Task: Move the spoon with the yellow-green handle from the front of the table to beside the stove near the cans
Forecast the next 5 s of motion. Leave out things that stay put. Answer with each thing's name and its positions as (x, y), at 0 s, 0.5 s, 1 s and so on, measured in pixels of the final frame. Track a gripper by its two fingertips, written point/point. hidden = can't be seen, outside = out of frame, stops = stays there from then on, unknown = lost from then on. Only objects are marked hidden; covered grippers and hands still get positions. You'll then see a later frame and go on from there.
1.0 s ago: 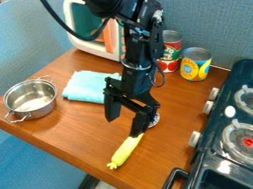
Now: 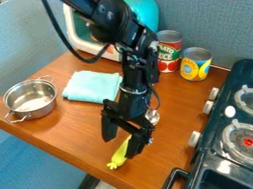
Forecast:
spoon with yellow-green handle: (134, 141) (133, 140) (131, 137) (147, 116) (162, 103) (175, 103) (181, 103) (184, 103) stops
black robot gripper: (108, 140)/(130, 157) (110, 146)/(128, 158) (113, 148)/(125, 157) (129, 127)/(142, 135) (145, 114)/(158, 121) (160, 111)/(172, 118) (160, 111)/(176, 119) (157, 112)/(177, 120) (145, 110)/(168, 119) (84, 96)/(111, 109) (35, 95)/(63, 106)

